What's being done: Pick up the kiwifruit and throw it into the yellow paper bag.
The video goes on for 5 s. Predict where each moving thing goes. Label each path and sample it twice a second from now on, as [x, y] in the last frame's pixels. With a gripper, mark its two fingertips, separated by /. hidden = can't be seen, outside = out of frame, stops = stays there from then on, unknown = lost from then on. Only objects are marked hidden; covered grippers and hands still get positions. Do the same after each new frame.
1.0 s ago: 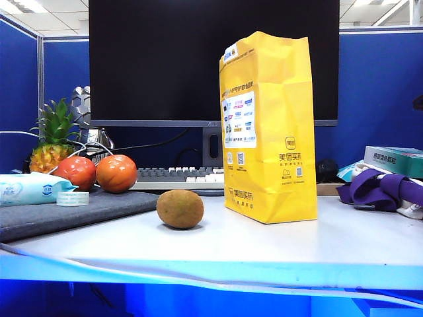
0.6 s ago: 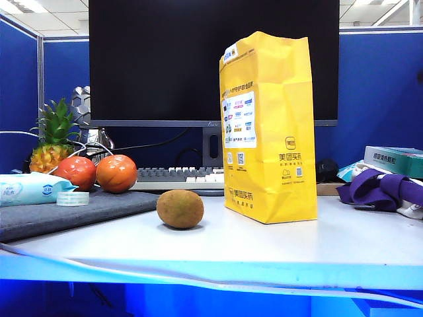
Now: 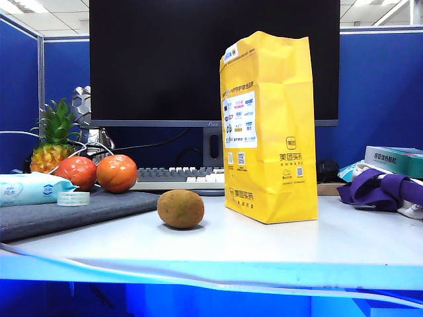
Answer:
brown kiwifruit: [180, 209] [180, 209] [180, 209] [180, 209] [180, 209] [180, 209] [180, 208] [184, 208] [189, 208] [190, 207] hidden
robot's left gripper: outside [76, 79]/[124, 61] [136, 121]/[181, 100] [172, 124]/[213, 93] [171, 159]/[221, 132] [154, 172]/[209, 160] [144, 198]/[199, 193] [155, 213]/[208, 206] [187, 207]/[209, 204] [176, 179]/[194, 180] outside
robot's right gripper: outside outside [376, 7]/[376, 7] [373, 5]/[373, 5] [372, 23]/[372, 23] [325, 34]/[325, 34] [284, 27]/[284, 27] [284, 37]/[284, 37] [286, 40]/[286, 40] [306, 59]/[306, 59] [314, 8]/[314, 8]

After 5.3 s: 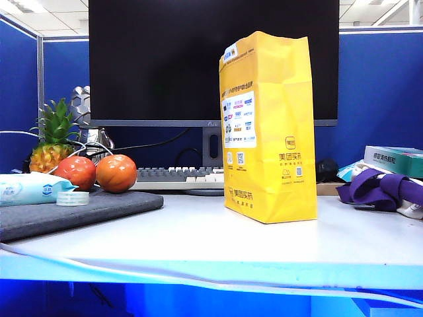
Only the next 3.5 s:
robot's left gripper: outside [253, 17]/[265, 12] [222, 38]/[257, 33] outside outside outside outside outside
robot's right gripper: outside outside outside outside outside [407, 45]/[407, 45] [408, 39]/[408, 39] outside

